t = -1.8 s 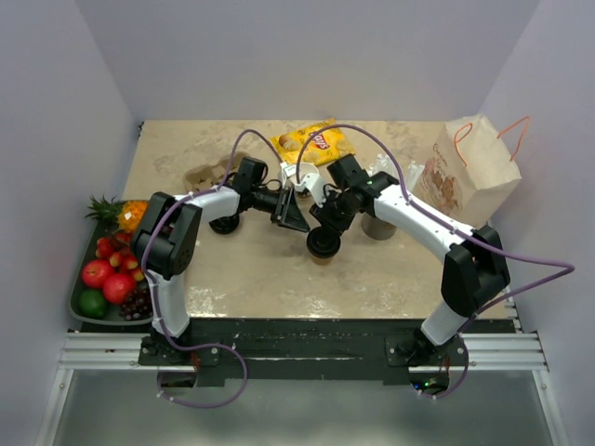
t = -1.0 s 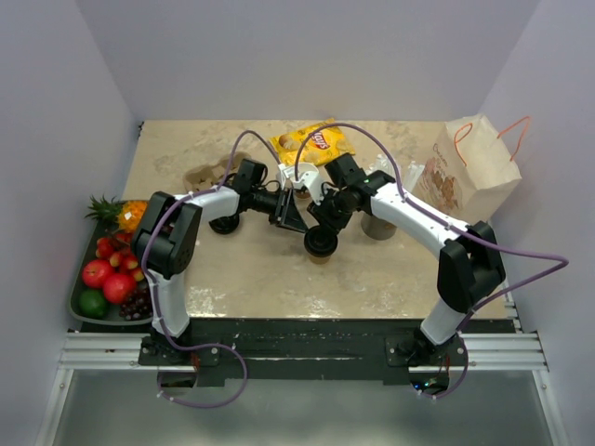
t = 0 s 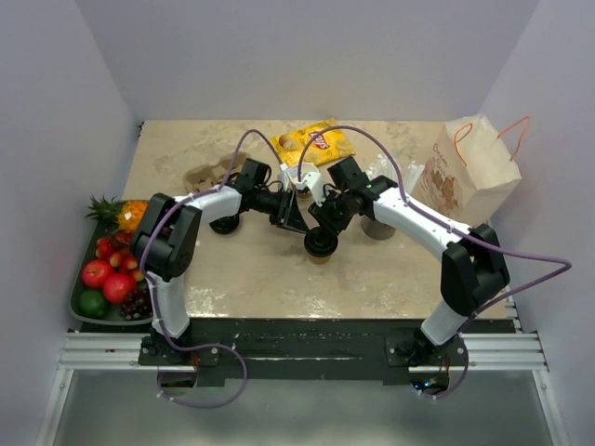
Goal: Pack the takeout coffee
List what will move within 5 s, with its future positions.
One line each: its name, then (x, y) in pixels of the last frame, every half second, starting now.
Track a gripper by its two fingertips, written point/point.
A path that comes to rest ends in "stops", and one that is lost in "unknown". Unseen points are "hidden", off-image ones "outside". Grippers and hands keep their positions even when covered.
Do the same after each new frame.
brown coffee cup with black lid: (320, 245) (315, 252) (315, 253) (316, 253) (317, 253) (317, 253) (316, 251) (314, 250) (307, 245) (292, 234) (277, 224)
robot's left gripper: (305, 232)/(309, 232) (301, 231)/(307, 233) (300, 246)/(305, 250) (305, 245)/(311, 250) (304, 243)/(311, 250) (300, 224)/(306, 231) (290, 204)/(297, 209) (268, 190)/(277, 195) (259, 189)/(269, 196) (254, 195)/(265, 200) (245, 192)/(257, 196)
robot's right gripper: (323, 233)/(327, 226) (319, 241)/(327, 228) (319, 242)/(327, 228) (320, 242)/(328, 230) (320, 242)/(328, 230) (317, 222)/(326, 206) (348, 247)/(348, 236) (345, 273)/(344, 271) (318, 262)/(316, 260) (305, 255)/(304, 252) (294, 250)/(292, 246)

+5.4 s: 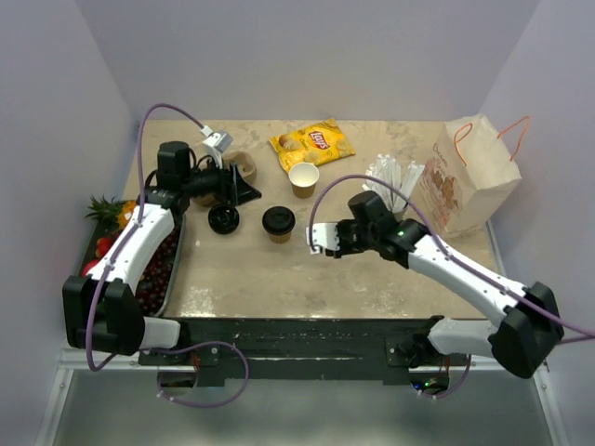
cardboard cup carrier: (219, 177) (219, 177) (219, 177) (219, 177) (219, 177) (219, 177) (219, 177) (219, 177) (219, 174) (217, 164) (211, 159)
cardboard cup carrier: (219, 180) (219, 180) (219, 180) (219, 180) (219, 180) (219, 180) (219, 180) (219, 180) (220, 178) (219, 170) (212, 163)
robot's left gripper: (250, 187)/(261, 194) (233, 169)/(248, 173) (219, 150)/(232, 157) (217, 157)/(223, 167) (220, 162)/(226, 171) (221, 167)/(225, 175) (219, 166)/(225, 174) (220, 168)/(224, 174) (220, 167)/(224, 173) (218, 157)/(223, 163) (209, 157)/(214, 163)
robot's right gripper: (335, 243)/(334, 233) (336, 186)/(343, 176) (331, 188)/(340, 177) (336, 195)/(344, 184) (339, 197)/(348, 186) (340, 197)/(349, 186) (340, 198)/(349, 186) stops

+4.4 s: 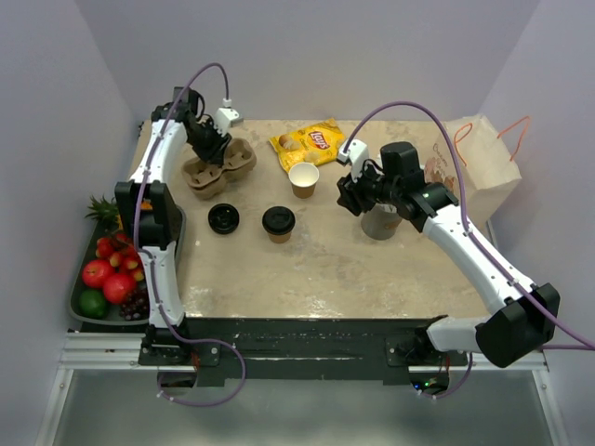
cardboard cup carrier: (218, 165) (212, 160) (209, 169) (212, 176) (213, 177) (213, 177) (213, 177) (213, 177) (213, 177) (211, 173) (207, 162)
robot's left gripper: (218, 157)/(223, 163) (212, 165)/(216, 171) (206, 161)/(209, 166) (199, 149)/(204, 157) (213, 162)/(218, 170) (209, 166)/(214, 173) (210, 170)/(214, 177) (210, 170)/(215, 178) (212, 169)/(217, 176) (212, 168)/(216, 174) (200, 158)/(206, 162)

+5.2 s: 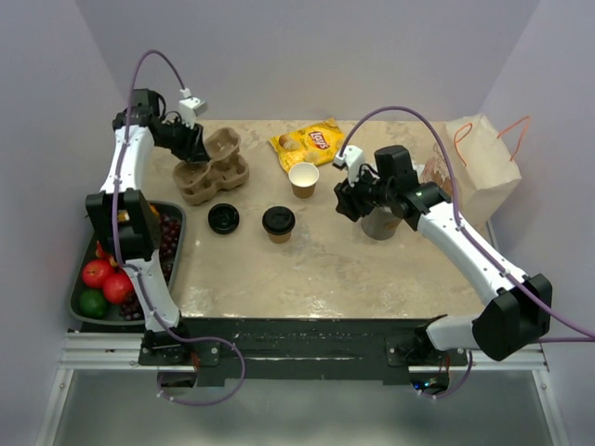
cardboard cup carrier: (206, 159) (253, 179) (249, 246) (249, 263) (251, 260) (250, 264) (248, 270) (251, 270) (254, 271) stops
grey holder with white straws: (386, 203) (386, 203) (386, 203) (386, 201) (386, 198) (385, 185) (385, 172) stops
robot's left gripper: (205, 154)/(210, 158) (250, 175)/(253, 185) (249, 255)/(248, 265) (251, 255)/(250, 264) (252, 253)/(252, 262) (248, 260)/(249, 270) (248, 264)/(248, 273) (252, 262)/(252, 271) (255, 264)/(255, 273) stops
robot's right gripper: (337, 208)/(347, 196) (345, 108)/(361, 95) (381, 204)/(383, 201) (393, 251)/(393, 251) (383, 240)/(383, 240) (373, 218)/(373, 217) (366, 214)/(366, 213) (438, 105)/(452, 99) (486, 127)/(510, 123) (489, 139)/(514, 134) (481, 152)/(502, 147)

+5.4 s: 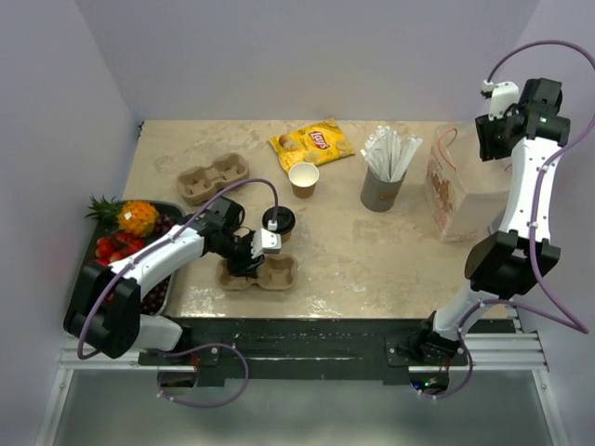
cardboard cup carrier: (258, 272) (258, 275) (259, 275) (257, 263) (255, 228) (264, 171) (281, 162) (325, 214) (353, 226) (362, 227) (369, 230)
paper bag with orange handles: (469, 181) (468, 181) (456, 171) (434, 225) (400, 239) (360, 232) (357, 238) (349, 243) (355, 244) (359, 240) (363, 238)
robot's left gripper: (257, 267)/(257, 276) (258, 270)/(258, 279) (259, 269)/(259, 278) (258, 261)/(257, 271) (252, 224)/(254, 236) (251, 164)/(257, 177) (267, 153)/(273, 167) (316, 204)/(317, 220) (347, 217)/(346, 231) (365, 220)/(363, 233) (365, 228)/(361, 240)
robot's right gripper: (482, 155)/(497, 151) (488, 154)/(490, 154) (475, 139)/(476, 139) (449, 182)/(450, 182) (418, 202)/(419, 201) (365, 195)/(365, 195) (360, 205)/(360, 205) (353, 209)/(353, 209) (359, 203)/(359, 203) (363, 194)/(363, 194) (367, 194)/(368, 193)

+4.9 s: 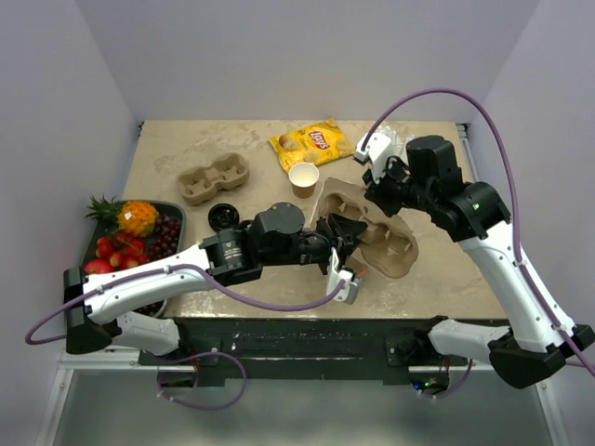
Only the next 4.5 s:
cardboard cup carrier: (368, 229) (371, 234) (372, 238) (372, 241) (370, 242) (366, 242) (363, 242) stops
paper bag with orange handles: (363, 237) (364, 240) (365, 243) (365, 244) (365, 245) (365, 245) (364, 248) (365, 253) stops
robot's left gripper: (367, 227)/(363, 239) (365, 228)/(360, 240) (367, 231)/(362, 242) (355, 230)/(350, 241) (365, 235)/(360, 246) (361, 239)/(355, 249) (354, 236)/(349, 246) (352, 244)/(348, 254) (354, 242)/(350, 252) (359, 234)/(357, 244)
robot's right gripper: (366, 193)/(367, 193) (368, 198)/(368, 198) (371, 207)/(371, 206) (373, 209)/(373, 209) (367, 214)/(367, 213) (366, 215)/(367, 215) (366, 214)/(366, 213) (367, 222)/(367, 221) (365, 228)/(365, 228) (368, 228)/(368, 228)

